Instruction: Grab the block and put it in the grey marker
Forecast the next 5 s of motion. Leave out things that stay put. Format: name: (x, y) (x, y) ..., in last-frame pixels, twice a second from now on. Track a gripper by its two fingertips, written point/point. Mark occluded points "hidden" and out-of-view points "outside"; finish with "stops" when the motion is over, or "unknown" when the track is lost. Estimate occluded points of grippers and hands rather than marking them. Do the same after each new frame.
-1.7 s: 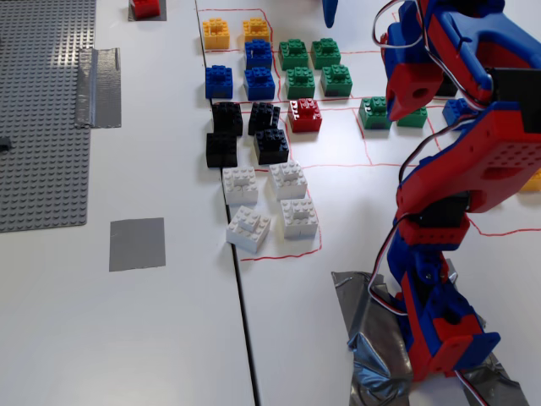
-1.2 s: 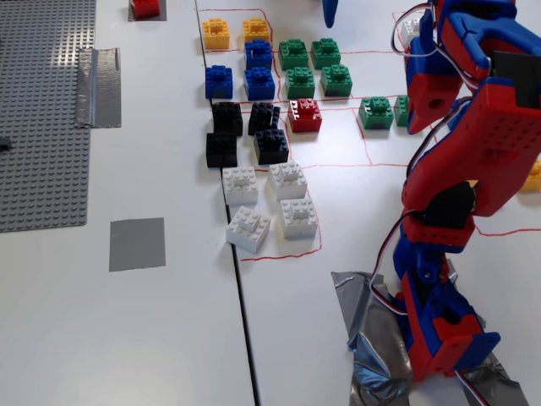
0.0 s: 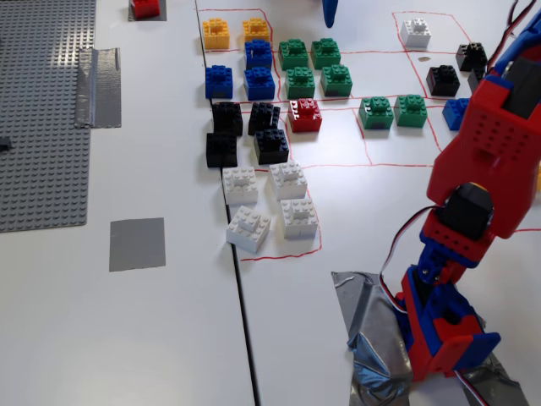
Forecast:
red and blue gripper: (513, 136)/(518, 142) outside outside outside outside (510, 156)/(539, 174) (510, 158)/(539, 178) (512, 161)/(538, 181) (515, 163)/(537, 182) (513, 156)/(535, 175) (468, 133)/(492, 153)

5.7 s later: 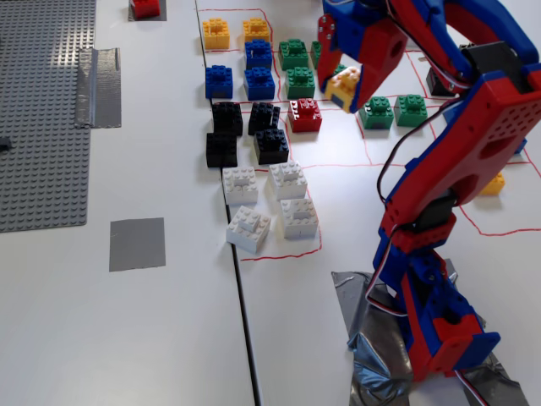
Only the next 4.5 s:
yellow block with grey tape: (343, 89) (247, 150) (165, 205) (143, 228) (142, 233) stops
red and blue gripper: (322, 91)/(353, 113) (223, 159)/(262, 172) (138, 217)/(184, 223) (114, 235)/(164, 240) (114, 221)/(170, 228) (175, 160)/(209, 168) (236, 99)/(248, 108) (325, 78)/(331, 87) (388, 84)/(392, 90) (406, 92)/(409, 97)

